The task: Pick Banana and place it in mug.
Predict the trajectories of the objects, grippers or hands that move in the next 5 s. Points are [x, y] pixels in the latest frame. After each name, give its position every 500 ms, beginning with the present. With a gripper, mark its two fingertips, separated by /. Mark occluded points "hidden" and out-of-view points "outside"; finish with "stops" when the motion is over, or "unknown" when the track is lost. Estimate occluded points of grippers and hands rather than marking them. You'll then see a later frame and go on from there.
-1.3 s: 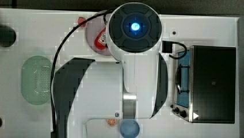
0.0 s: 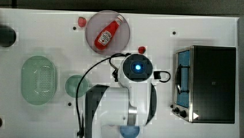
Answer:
gripper: [136, 92]/[120, 79] [135, 91]/[120, 83] [135, 83]/[121, 77] [134, 82]/[120, 76] [129, 83]/[121, 80] [129, 83]/[122, 81] [133, 86]/[126, 82] [136, 74]/[125, 69] [97, 81]/[87, 75] [69, 89]/[62, 84] [78, 96]/[70, 90]

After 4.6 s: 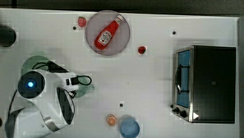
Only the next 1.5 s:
gripper: [70, 90]/[62, 85] [79, 96]/[70, 89] [82, 91]/[69, 79] [87, 89]/[73, 74]

